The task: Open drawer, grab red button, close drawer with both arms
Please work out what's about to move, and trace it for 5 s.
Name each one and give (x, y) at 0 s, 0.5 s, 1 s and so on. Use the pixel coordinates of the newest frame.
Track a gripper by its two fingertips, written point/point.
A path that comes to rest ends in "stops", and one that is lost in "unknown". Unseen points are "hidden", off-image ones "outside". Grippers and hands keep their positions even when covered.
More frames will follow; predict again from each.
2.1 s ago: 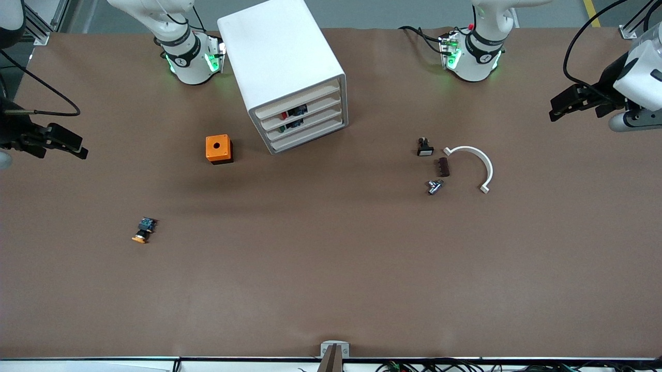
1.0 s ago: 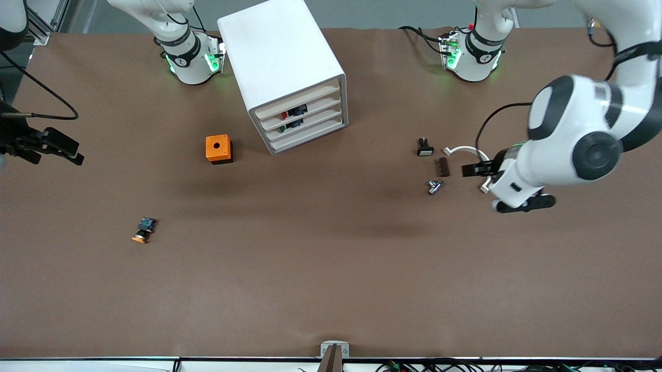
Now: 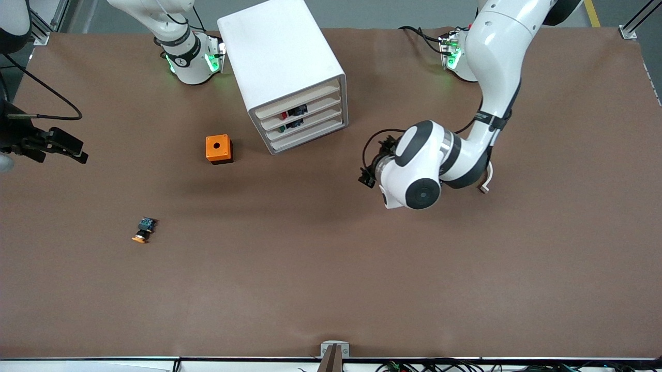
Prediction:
red push button: (295, 112) (295, 112) (295, 112) (295, 112) (296, 114) (313, 151) (315, 160) stops
white drawer: (290, 84) (290, 84) (290, 84) (290, 84) (291, 87) (307, 123) (310, 132) stops
robot's left gripper: (362, 168)/(378, 143) (335, 150)/(337, 125) (322, 131)/(319, 113) (319, 117)/(316, 103) (318, 112)/(317, 109) (337, 152)/(337, 149) (339, 166)/(337, 158) (374, 201)/(370, 176) (410, 214)/(409, 183) (415, 211)/(429, 181) (399, 208)/(423, 187)
robot's right gripper: (46, 159)/(85, 160) (51, 156)/(89, 157) (51, 156)/(90, 156) (51, 156)/(90, 156) (52, 155)/(90, 156) (52, 155)/(91, 156) (54, 155)/(92, 156) (103, 157)/(137, 164) (176, 154)/(205, 170) (251, 143)/(274, 164) (295, 145)/(314, 167)

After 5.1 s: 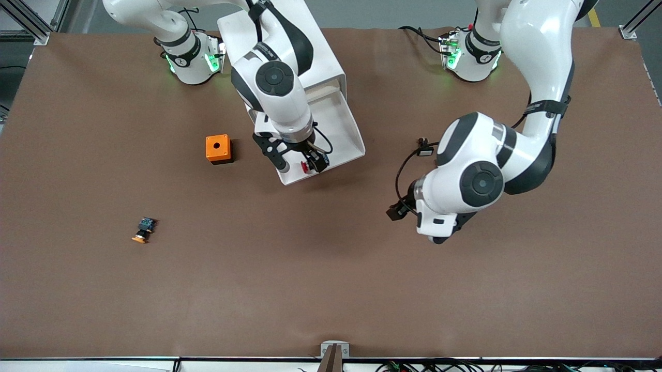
red push button: (316, 162) (315, 162) (314, 164) (303, 173) (249, 198) (196, 223) (171, 240) stops
white drawer: (310, 134) (310, 134) (310, 134) (309, 131) (300, 108) (290, 86) stops
robot's left gripper: (393, 209)/(418, 188) (357, 198)/(383, 181) (349, 196)/(375, 179) (341, 201)/(366, 185) (321, 181)/(345, 165) (297, 141)/(319, 125) (302, 151)/(324, 133) (404, 202)/(431, 181) (498, 179)/(532, 162) (548, 134)/(590, 124) (560, 118)/(602, 110)
robot's right gripper: (299, 146)/(318, 168) (309, 148)/(325, 167) (314, 155)/(322, 164) (309, 164)/(317, 173) (258, 189)/(269, 197) (190, 216)/(203, 220) (164, 236)/(176, 238) (162, 237)/(174, 238) (159, 238)/(175, 239) (132, 247)/(160, 248) (101, 227)/(133, 227)

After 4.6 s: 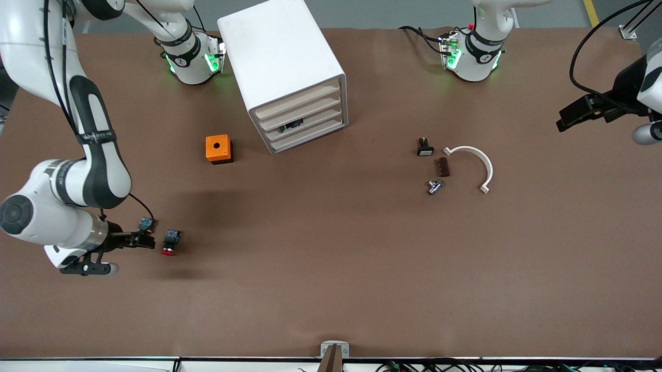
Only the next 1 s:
robot's right gripper: (123, 245)/(152, 245) (93, 218)/(126, 217) (60, 189)/(97, 187)

